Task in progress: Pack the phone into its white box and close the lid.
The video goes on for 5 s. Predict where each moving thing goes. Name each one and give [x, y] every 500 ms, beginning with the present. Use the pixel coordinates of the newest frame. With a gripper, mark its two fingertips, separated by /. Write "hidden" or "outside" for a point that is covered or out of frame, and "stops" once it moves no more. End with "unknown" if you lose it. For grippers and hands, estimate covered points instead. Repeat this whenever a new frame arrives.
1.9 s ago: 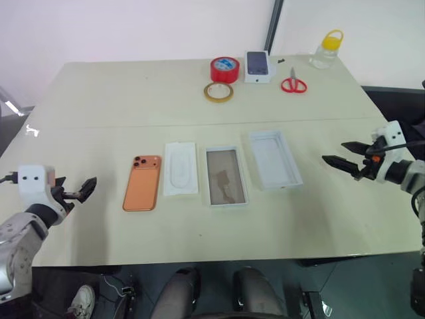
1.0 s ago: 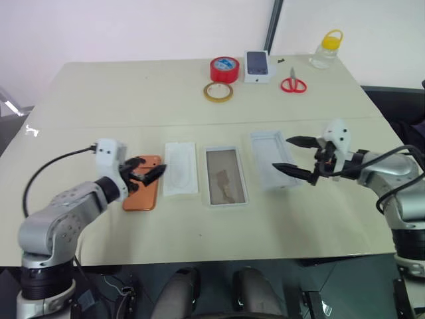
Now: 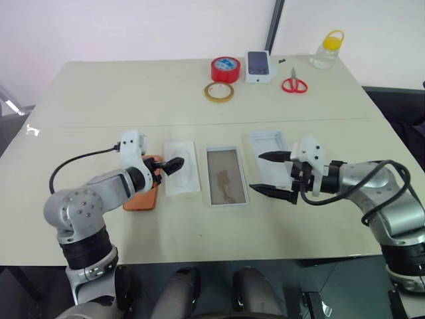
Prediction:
white insert tray: [181, 167] [181, 167] [185, 167] [183, 159] [174, 145] [172, 139] [188, 156] [197, 165] stops
white box base with brown interior: [226, 176] [226, 176] [226, 176] [226, 176] [213, 174] [199, 169] stops
left gripper: [184, 159]/[164, 166] [187, 169]/[169, 172] [180, 177]/[175, 173] [174, 165]/[172, 168] [164, 149]/[162, 154] [162, 143]/[158, 147] [177, 159]/[174, 164] [191, 164]/[188, 168] [160, 150]/[157, 154] [151, 157]/[148, 161] [150, 170]/[148, 174]
right gripper: [249, 185]/[258, 156] [247, 197]/[254, 165] [245, 205]/[250, 172] [231, 216]/[231, 187] [210, 209]/[212, 193] [193, 199]/[196, 189] [218, 195]/[222, 168] [222, 192]/[227, 161] [213, 171]/[216, 155] [191, 175]/[194, 166] [168, 186]/[168, 181]

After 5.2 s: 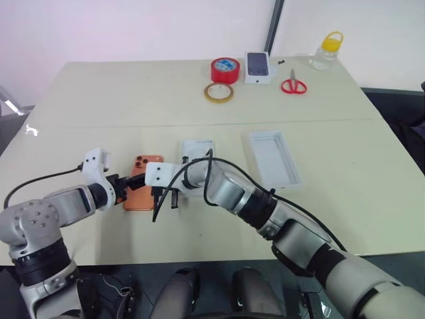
orange phone: [143, 183] [148, 181] [150, 179] [150, 178] [151, 179] [154, 178] [160, 169] [182, 143] [192, 154] [201, 165] [207, 168]
white insert tray: [198, 167] [198, 167] [198, 167] [198, 167] [198, 167] [200, 167] [201, 167] [203, 167] [202, 167] [202, 167] [208, 169]
white box base with brown interior: [198, 167] [198, 167] [198, 167] [198, 167] [198, 167] [200, 168] [201, 168] [203, 168] [202, 168] [202, 167] [208, 170]
left gripper: [150, 175]/[147, 179] [152, 173]/[150, 177] [155, 173]/[148, 184] [156, 177]/[145, 194] [155, 177]/[148, 187] [156, 177]/[152, 183] [160, 170]/[156, 175] [183, 144]/[179, 148] [193, 154]/[189, 158] [203, 164]/[200, 167] [201, 164]/[199, 167]
right gripper: [158, 191]/[158, 187] [163, 190]/[163, 186] [165, 189]/[165, 185] [165, 188]/[165, 184] [167, 188]/[167, 184] [173, 183]/[173, 180] [194, 173]/[194, 170] [225, 164]/[226, 162] [230, 165]/[231, 163] [236, 165]/[236, 163] [236, 168]/[236, 166]

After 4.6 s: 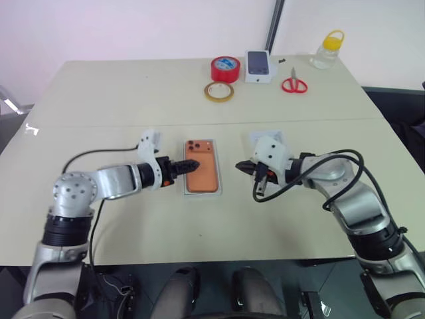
orange phone: [201, 165] [209, 168] [216, 171] [233, 177] [248, 188] [257, 194] [257, 195] stops
white insert tray: [202, 167] [209, 169] [217, 172] [234, 178] [249, 188] [258, 195] [258, 195] stops
white box base with brown interior: [202, 167] [209, 170] [217, 173] [234, 179] [249, 189] [258, 196] [258, 196] stops
white box lid with orange phone picture: [275, 159] [276, 160] [277, 160] [280, 161] [285, 160] [289, 159] [291, 159] [293, 159] [292, 158] [271, 152] [227, 148]
left gripper: [200, 163]/[197, 166] [201, 165]/[199, 168] [203, 167]/[201, 169] [214, 172]/[213, 175] [228, 184]/[226, 186] [236, 190]/[235, 193] [235, 189]/[233, 191] [226, 186]/[225, 188] [219, 184]/[218, 187] [204, 172]/[203, 176] [185, 153]/[184, 155]
right gripper: [235, 166]/[236, 164] [236, 169]/[236, 167] [236, 172]/[237, 169] [248, 177]/[248, 175] [262, 186]/[262, 183] [272, 192]/[272, 189] [275, 196]/[279, 189] [285, 195]/[296, 182] [284, 181]/[291, 178] [266, 168]/[270, 171] [226, 162]/[230, 164]

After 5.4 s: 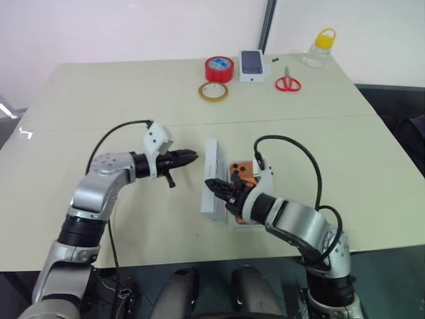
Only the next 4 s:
white box lid with orange phone picture: [215, 181] [227, 183] [234, 185] [239, 186] [247, 188] [256, 190] stops
left gripper: [198, 154]/[197, 157] [223, 168]/[222, 172] [222, 169]/[221, 172] [211, 172]/[211, 175] [226, 182]/[226, 185] [234, 186]/[234, 189] [234, 188]/[233, 191] [233, 182]/[232, 186] [234, 157]/[234, 159]
right gripper: [205, 181]/[208, 182] [246, 165]/[248, 165] [269, 168]/[270, 166] [265, 175]/[266, 172] [269, 179]/[270, 176] [275, 183]/[276, 181] [274, 183]/[275, 181] [274, 186]/[274, 184] [278, 200]/[279, 197]

